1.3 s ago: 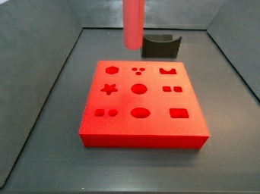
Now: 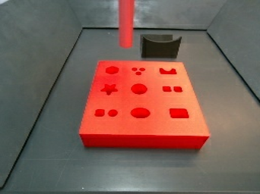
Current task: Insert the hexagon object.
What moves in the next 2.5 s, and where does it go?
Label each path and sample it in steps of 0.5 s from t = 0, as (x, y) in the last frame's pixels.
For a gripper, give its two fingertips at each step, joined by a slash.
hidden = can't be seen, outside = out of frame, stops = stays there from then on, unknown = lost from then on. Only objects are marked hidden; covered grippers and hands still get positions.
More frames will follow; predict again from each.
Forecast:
red hexagonal peg: (126, 13) (120, 22) (113, 31) (110, 38) (108, 43) (106, 48)
robot gripper: outside outside (100, 19)/(117, 23) (99, 23)/(116, 27) (97, 30)/(113, 34) (96, 36)/(111, 40)

